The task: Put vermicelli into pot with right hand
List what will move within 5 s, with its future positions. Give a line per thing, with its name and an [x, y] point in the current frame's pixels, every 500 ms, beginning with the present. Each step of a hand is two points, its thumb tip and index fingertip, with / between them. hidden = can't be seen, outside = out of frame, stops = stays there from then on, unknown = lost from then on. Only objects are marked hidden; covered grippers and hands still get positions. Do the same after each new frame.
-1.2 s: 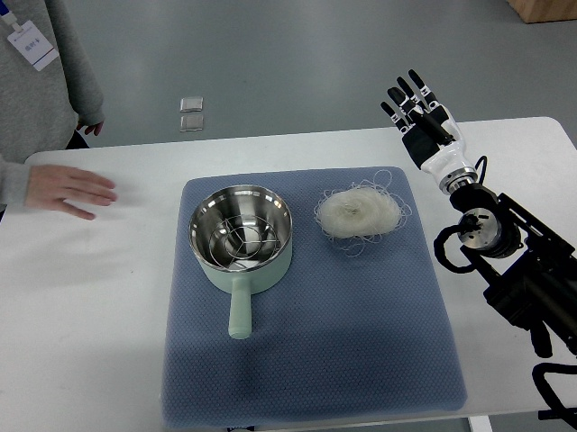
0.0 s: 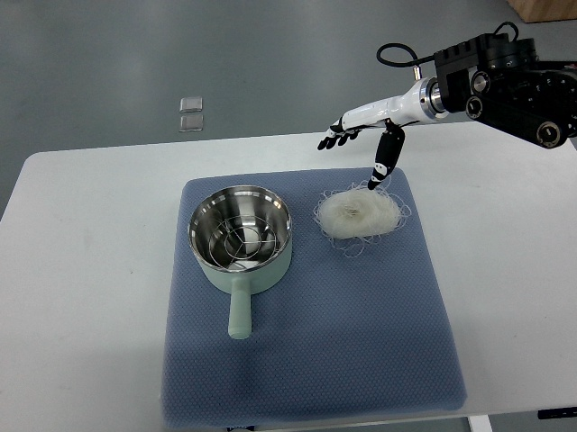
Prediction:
white vermicelli bundle: [360, 212] [361, 213] [362, 213] [362, 213] [363, 133] [352, 70] [233, 155] [234, 188] [244, 199] [247, 217] [248, 235]
right black-and-white robot hand: [371, 187]/[319, 148] [366, 201]/[325, 163] [362, 215]/[332, 178] [357, 229]/[338, 193] [360, 151]/[337, 109] [349, 93]/[316, 42] [234, 175]/[198, 132] [234, 207]/[202, 166] [243, 217]/[215, 176] [234, 216]/[200, 183] [230, 185]/[191, 158]

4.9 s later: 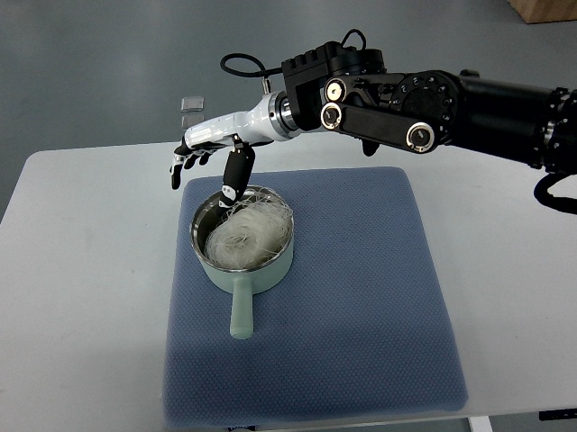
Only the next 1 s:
right black-and-white robot hand: [220, 210]/[175, 187] [270, 88]/[253, 45] [392, 78]/[379, 37]

